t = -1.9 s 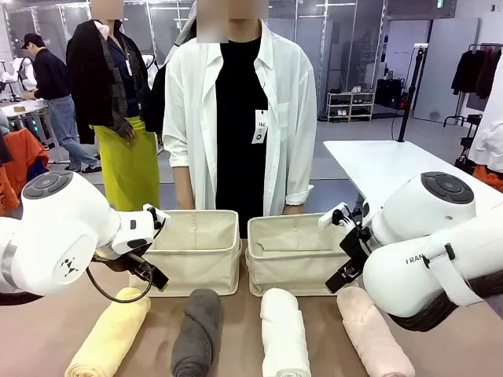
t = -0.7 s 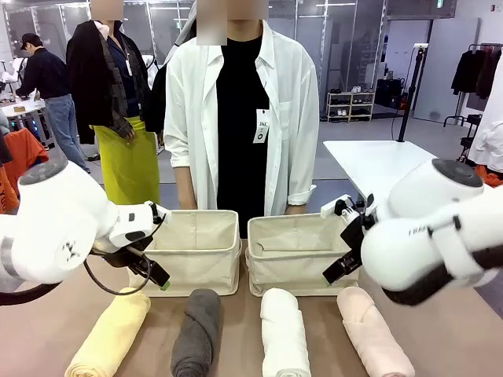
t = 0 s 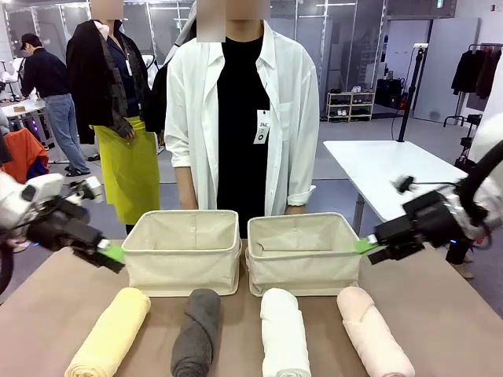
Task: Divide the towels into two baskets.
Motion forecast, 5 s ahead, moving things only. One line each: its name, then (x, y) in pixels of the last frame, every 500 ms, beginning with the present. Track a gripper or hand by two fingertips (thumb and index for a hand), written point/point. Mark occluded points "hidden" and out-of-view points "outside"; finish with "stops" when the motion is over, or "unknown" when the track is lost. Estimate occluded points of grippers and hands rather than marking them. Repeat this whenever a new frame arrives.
hand on the left: (197, 221)/(191, 231) (197, 221)/(191, 231) (200, 221)/(193, 230) (208, 216)/(202, 226) (212, 214)/(205, 224) (210, 214)/(203, 224) (202, 215)/(196, 225) (191, 216)/(185, 226) stops
hand on the right: (285, 224)/(292, 234) (285, 224)/(292, 234) (286, 223)/(292, 233) (283, 211)/(287, 218) (300, 190)/(306, 199) (302, 199)/(315, 216) (297, 199)/(309, 218) (293, 200)/(305, 219) (294, 204)/(308, 224) stops
robot's left gripper: (120, 258)/(122, 269) (21, 257)/(36, 279) outside stops
robot's right gripper: (370, 262)/(359, 250) (463, 283)/(463, 254) outside outside outside outside outside (500, 284)/(481, 263) (429, 283)/(402, 276) (390, 297)/(360, 300) (382, 311)/(348, 314)

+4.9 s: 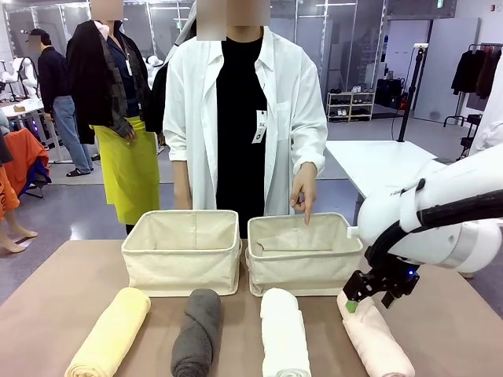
rolled pink towel: (375, 333) (374, 334) (373, 334) (382, 334) (408, 328) (405, 316) (406, 309) (406, 304) (372, 264) (323, 219) (314, 227)
robot's right gripper: (384, 308)/(350, 311) (380, 323)/(346, 326) (371, 331)/(349, 334) (373, 333)/(359, 334) (393, 320)/(382, 325) (400, 301)/(402, 316) (368, 313)/(378, 332) (377, 306)/(387, 324) (343, 254)/(350, 268) (307, 220)/(313, 231) (291, 221)/(296, 231)

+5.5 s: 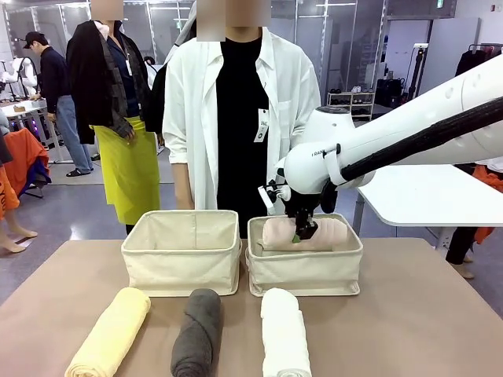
rolled pink towel: (305, 234) (300, 249) (296, 256) stops
hand on the left: (193, 220)/(187, 229) (193, 220)/(187, 229) (193, 220)/(187, 229) (194, 220)/(187, 230) (194, 221)/(188, 230) (194, 221)/(188, 230) (194, 221)/(188, 230) (195, 221)/(189, 230) (197, 220)/(190, 230) (201, 217)/(193, 226) (201, 199)/(191, 207)
hand on the right: (284, 218)/(294, 232) (282, 222)/(289, 233) (281, 223)/(288, 233) (282, 223)/(288, 233) (282, 223)/(288, 233) (282, 223)/(288, 233) (282, 223)/(288, 233) (283, 223)/(289, 233) (284, 223)/(291, 233) (289, 222)/(295, 233) (298, 223)/(304, 233)
robot's right gripper: (291, 232)/(295, 241) (292, 229)/(301, 248) (296, 223)/(304, 245) (295, 224)/(303, 246) (294, 224)/(302, 245) (306, 218)/(312, 238) (358, 225)/(357, 238) (442, 248)/(453, 245) outside outside outside

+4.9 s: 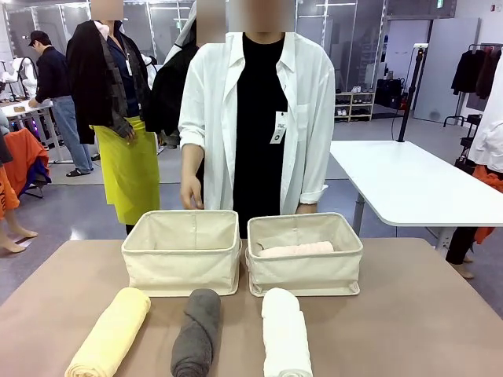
rolled yellow towel: (109, 335) (109, 335) (109, 335) (109, 335) (109, 335) (109, 335) (109, 335) (111, 335) (112, 335) (108, 332) (93, 317)
hand on the left: (201, 207)/(189, 214) (196, 196)/(187, 211) (191, 200)/(182, 219) (189, 200)/(181, 220) (189, 202)/(181, 222) stops
hand on the right: (296, 223)/(302, 233) (301, 221)/(307, 231) (300, 221)/(306, 231) (288, 221)/(295, 232) (281, 221)/(287, 231) stops
robot's left gripper: outside outside outside (48, 254)/(37, 268) (82, 286)/(58, 289) (103, 295)/(74, 301) (121, 301)/(90, 307) (129, 318)/(98, 323) (132, 332)/(110, 335) (128, 333)/(122, 333) (117, 309)/(105, 310)

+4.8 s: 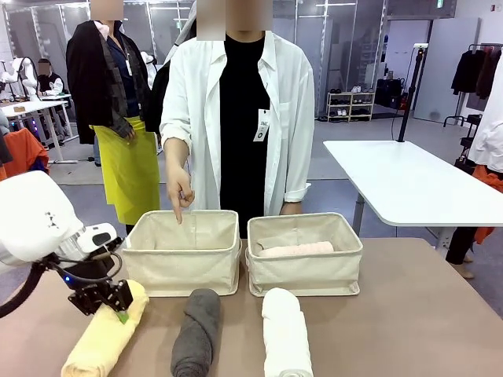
rolled yellow towel: (105, 331) (73, 303) (50, 293) (58, 273) (96, 239) (149, 225) (177, 229) (189, 246) (189, 258) stops
hand on the left: (186, 203)/(180, 224) (186, 203)/(180, 224) (185, 203)/(179, 224) (185, 203)/(178, 224) (187, 202)/(180, 223) (189, 202)/(182, 222) (194, 207)/(187, 223) (199, 215)/(193, 226) (209, 216)/(202, 226) (214, 215)/(207, 225) (217, 215)/(210, 225)
hand on the right: (281, 221)/(287, 231) (280, 221)/(287, 231) (280, 221)/(286, 231) (280, 221)/(286, 231) (280, 221)/(286, 231) (280, 221)/(286, 232) (281, 222)/(288, 232) (284, 222)/(290, 232) (291, 221)/(297, 231) (295, 221)/(301, 231) (297, 221)/(303, 231)
robot's left gripper: (127, 325)/(115, 326) (93, 289)/(85, 285) (56, 300)/(62, 287) (59, 300)/(66, 286) (124, 227)/(132, 213) (168, 216)/(175, 206) (184, 234)/(189, 225) (184, 247)/(194, 227) (179, 238)/(189, 215) stops

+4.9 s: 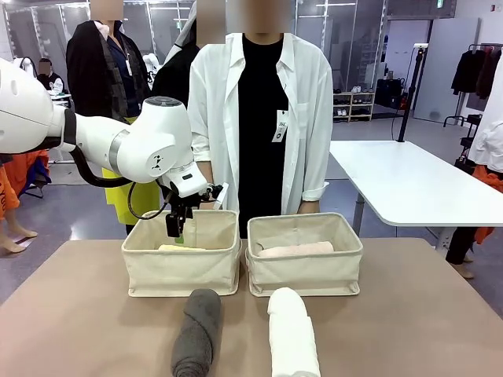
hand on the left: (217, 215)/(210, 225) (215, 214)/(208, 225) (213, 214)/(206, 225) (211, 214)/(204, 225) (213, 214)/(206, 225) (217, 214)/(210, 224) (215, 211)/(207, 222) (201, 202)/(192, 219) (198, 198)/(189, 218) (196, 197)/(189, 216) (192, 197)/(187, 217)
hand on the right: (298, 221)/(304, 231) (294, 221)/(300, 232) (292, 221)/(298, 232) (289, 221)/(296, 232) (290, 221)/(296, 232) (295, 221)/(301, 232) (298, 221)/(304, 232) (301, 220)/(307, 231) (300, 220)/(306, 230) (292, 220)/(298, 231) (281, 221)/(288, 231)
robot's left gripper: (180, 240)/(190, 217) (178, 232)/(188, 210) (128, 222)/(141, 210) (49, 238)/(61, 240) outside outside/(9, 275) outside outside/(2, 275) outside/(2, 275) (8, 260)/(21, 276) (90, 265)/(86, 285)

